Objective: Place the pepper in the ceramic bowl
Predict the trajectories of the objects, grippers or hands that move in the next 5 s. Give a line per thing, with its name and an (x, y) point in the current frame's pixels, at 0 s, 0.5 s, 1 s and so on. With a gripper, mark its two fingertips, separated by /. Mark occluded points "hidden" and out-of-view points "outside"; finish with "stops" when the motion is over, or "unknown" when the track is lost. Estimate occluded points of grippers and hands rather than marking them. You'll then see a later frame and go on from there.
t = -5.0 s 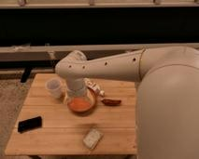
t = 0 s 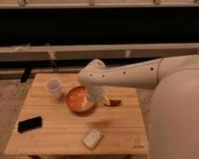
robot's right gripper: (85, 109)/(107, 104) (91, 109)/(111, 104) (95, 109)/(115, 105) (98, 112)/(117, 108) (100, 114)/(120, 111) (101, 116)/(120, 113) (105, 116)/(115, 114) (106, 114)/(114, 112) (102, 109)/(119, 104) (103, 109)/(119, 100) (103, 107)/(117, 97)

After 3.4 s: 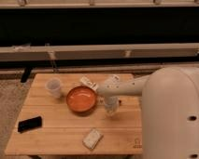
dark red pepper: (111, 102) (111, 102) (111, 102) (111, 102) (111, 102) (111, 102) (111, 103) (109, 100) (106, 96) (99, 91) (90, 91)
robot's right gripper: (107, 115)/(113, 114) (102, 110)/(119, 105) (103, 109)/(119, 101) (103, 108)/(118, 98) (103, 109)/(116, 98) (105, 108)/(113, 101) (109, 105)/(111, 104) (108, 101)/(109, 101) (105, 98)/(106, 97) (97, 94)/(98, 93) (88, 94)/(89, 93)

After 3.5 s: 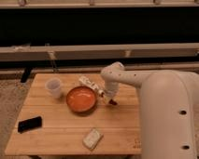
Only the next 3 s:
dark red pepper: (109, 100) (106, 96) (99, 91) (90, 91) (88, 90) (87, 91) (83, 99)
robot's right gripper: (108, 101)/(109, 101) (105, 98)/(106, 97) (97, 94)/(98, 93) (88, 94)/(89, 93) (85, 97)/(89, 91) (81, 100)/(90, 86) (80, 100)/(90, 86)

